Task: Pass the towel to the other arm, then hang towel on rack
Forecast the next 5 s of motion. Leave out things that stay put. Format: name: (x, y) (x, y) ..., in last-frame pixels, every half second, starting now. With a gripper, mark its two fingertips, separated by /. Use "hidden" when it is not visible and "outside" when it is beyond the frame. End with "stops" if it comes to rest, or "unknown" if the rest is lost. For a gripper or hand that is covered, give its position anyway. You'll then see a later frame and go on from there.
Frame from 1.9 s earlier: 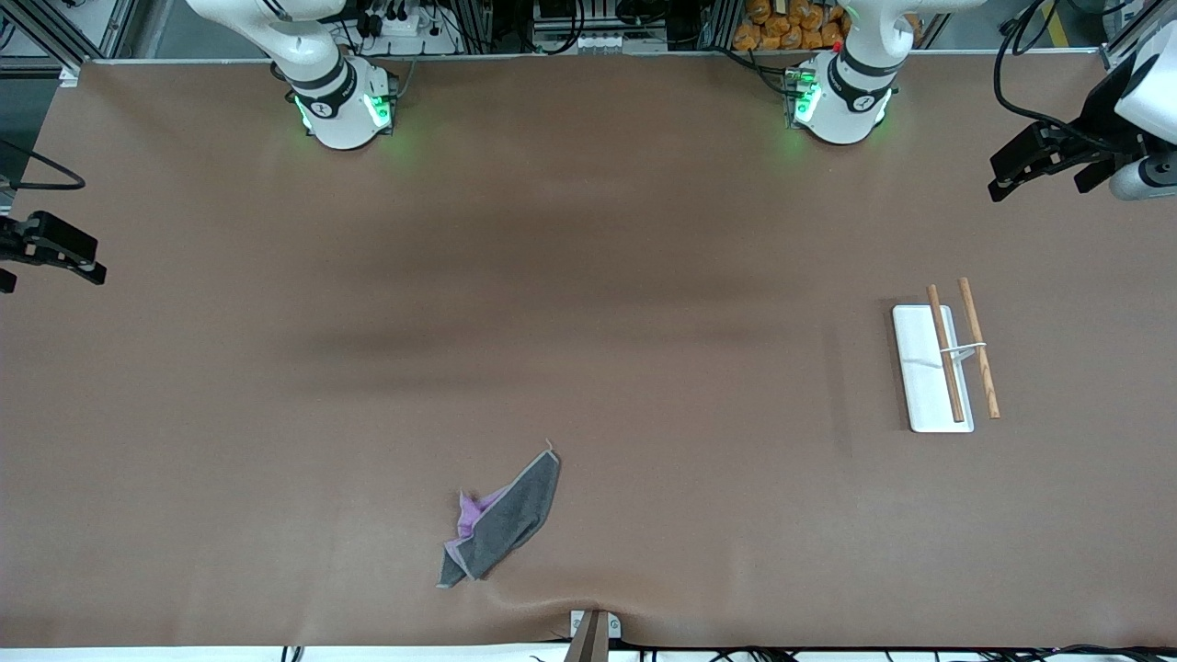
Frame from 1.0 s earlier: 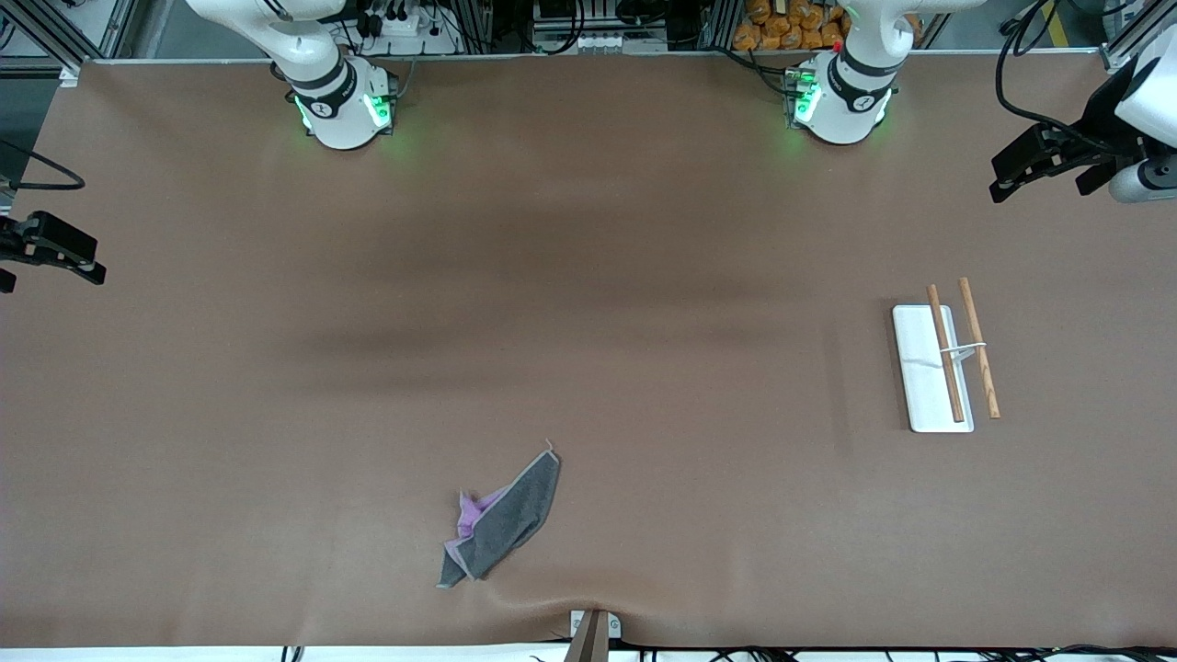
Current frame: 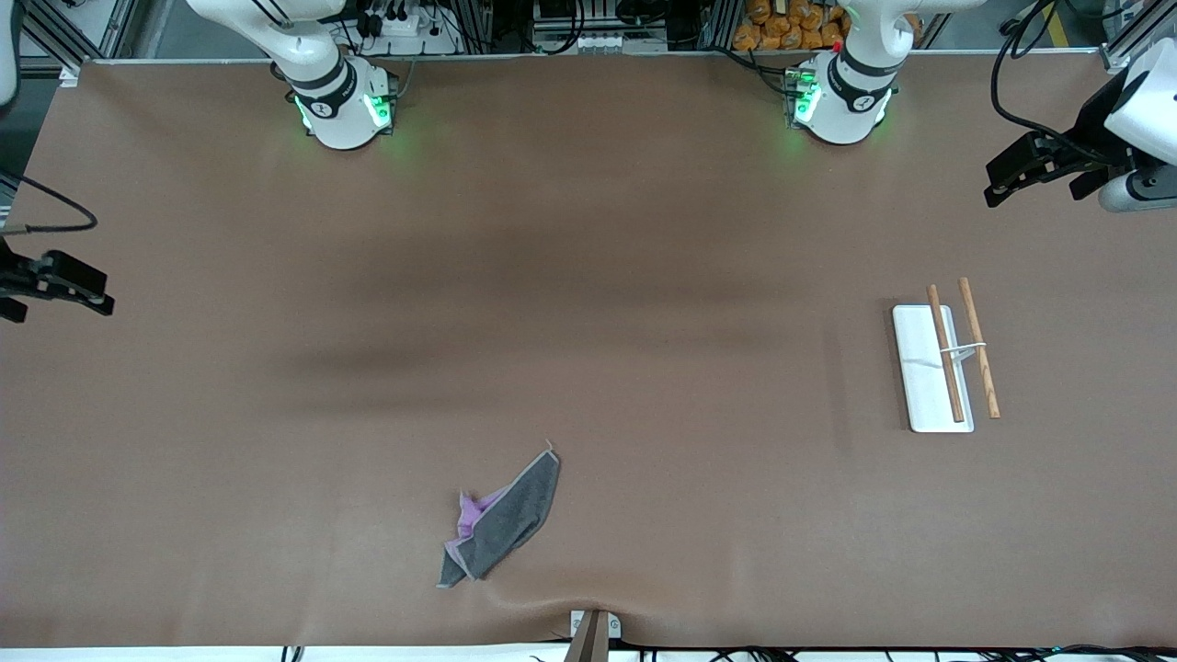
purple and gray towel: (502, 519) (502, 519) (502, 519) (502, 519) (502, 519) (502, 519) (502, 519) (502, 519) (503, 519) (538, 500) (613, 474)
robot's right gripper: (28, 314)/(108, 308) (104, 339)/(176, 328) (214, 389)/(271, 381) (326, 444)/(375, 453) (421, 468)/(461, 482) (454, 486)/(483, 500) (464, 495)/(480, 503) (469, 507)/(470, 507) (471, 510)/(472, 510) (525, 487)/(525, 488) (609, 451)/(609, 452)

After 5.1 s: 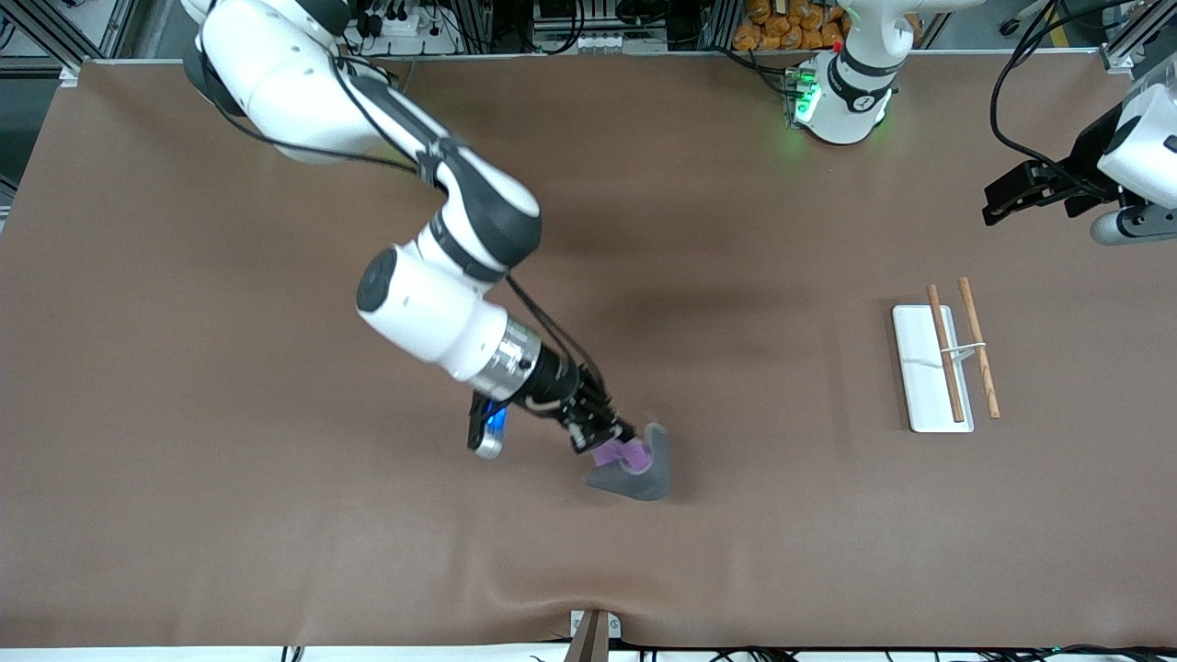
purple and gray towel: (635, 467) (644, 440) (654, 412) (662, 390) (663, 389) (664, 396) (664, 387) (661, 394) (659, 398) (694, 398) (737, 397)
robot's left gripper: (989, 219)/(1064, 211) (951, 245)/(1019, 241) (904, 278)/(951, 258) (861, 322)/(880, 279) (801, 345)/(789, 277) (754, 358)/(726, 284) (726, 372)/(696, 298) (702, 381)/(677, 314) (670, 369)/(657, 331) (675, 360)/(674, 359) (737, 368)/(737, 366)
robot's right gripper: (629, 436)/(629, 437) (678, 363)/(678, 364) (680, 341)/(680, 342) stops

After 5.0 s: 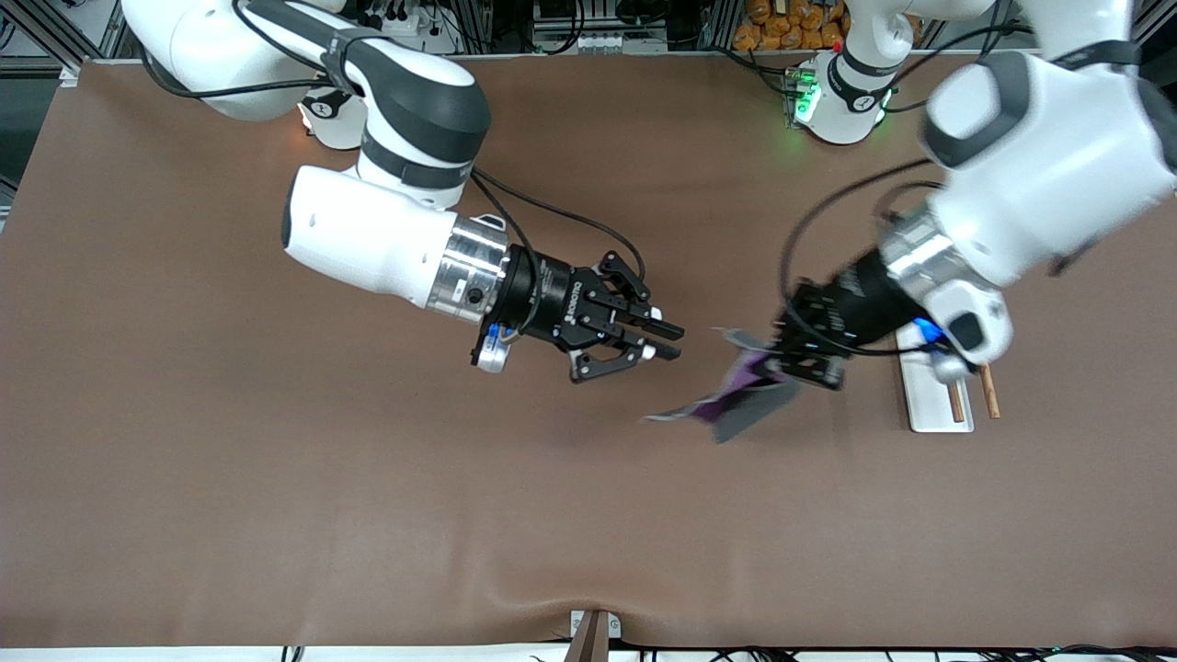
purple and gray towel: (741, 397) (850, 391) (934, 382) (956, 375) (966, 366) (973, 363) (958, 369) stops
robot's left gripper: (753, 370)/(753, 368) (863, 354)/(864, 353) (962, 352)/(963, 351) (1006, 340)/(1007, 340) (1017, 327)/(1018, 327) (1030, 320)/(1030, 320) (1023, 327)/(1034, 322) (1024, 340)/(1060, 327) (1015, 319)/(1079, 313) (1000, 288)/(1073, 287) (994, 267)/(1069, 264)
robot's right gripper: (682, 339)/(679, 353) (619, 333)/(614, 403) (497, 391)/(520, 440) (379, 412)/(433, 427) (317, 374)/(378, 388) (309, 370)/(371, 382) (262, 376)/(329, 383) (240, 382)/(307, 387) (132, 387)/(206, 385) outside/(80, 342) (3, 321)/(86, 315)

